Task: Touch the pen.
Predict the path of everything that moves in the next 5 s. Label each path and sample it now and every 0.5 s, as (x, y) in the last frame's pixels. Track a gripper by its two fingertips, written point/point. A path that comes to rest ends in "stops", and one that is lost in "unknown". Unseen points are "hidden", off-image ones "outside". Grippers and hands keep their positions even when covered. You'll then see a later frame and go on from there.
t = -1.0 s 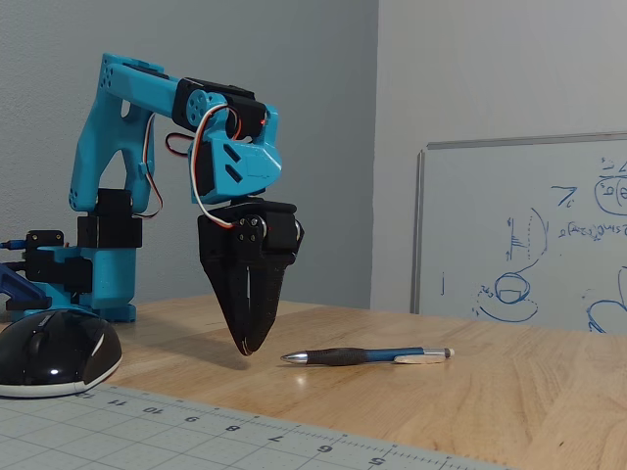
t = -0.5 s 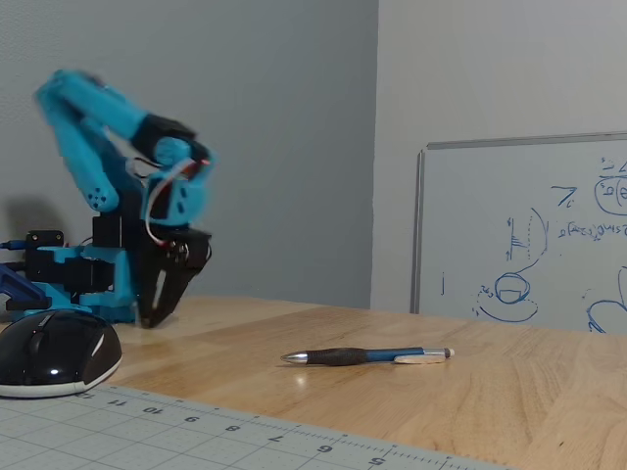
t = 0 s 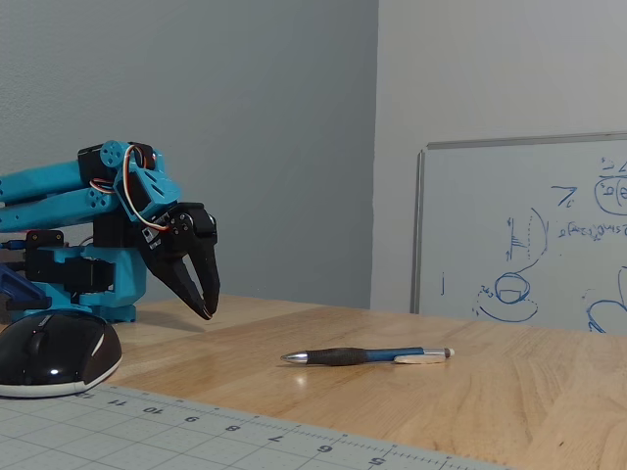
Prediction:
gripper: (212, 318)/(212, 318) (232, 287)/(232, 287) (285, 267)/(285, 267) (332, 301)/(333, 301) (369, 321)/(370, 321) (373, 343)/(373, 343) (370, 352)/(370, 352) (368, 356)/(368, 356) (366, 356)/(367, 356) (368, 345)/(368, 345) (368, 345)/(368, 345)

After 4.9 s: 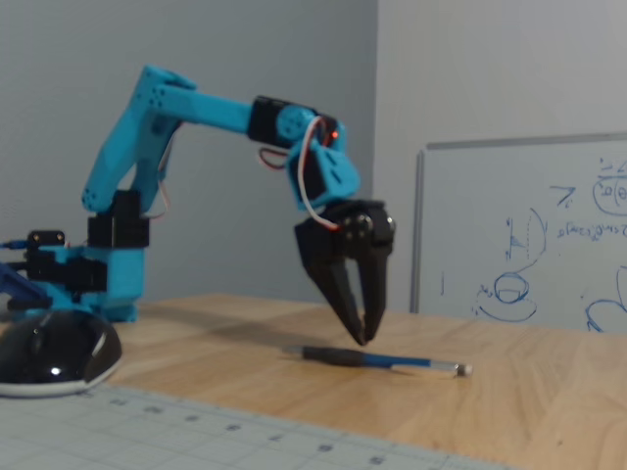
blue pen with black grip: (376, 360) (376, 360) (350, 368) (324, 369) (315, 367) (334, 356) (343, 352) (349, 350) stops
gripper: (368, 345)/(368, 345) (368, 345)/(368, 345) (359, 353)/(359, 353) (356, 357)/(356, 357) (352, 357)/(353, 357) (332, 356)/(332, 356) (343, 352)/(343, 352) (366, 333)/(366, 333) (367, 342)/(367, 342) stops

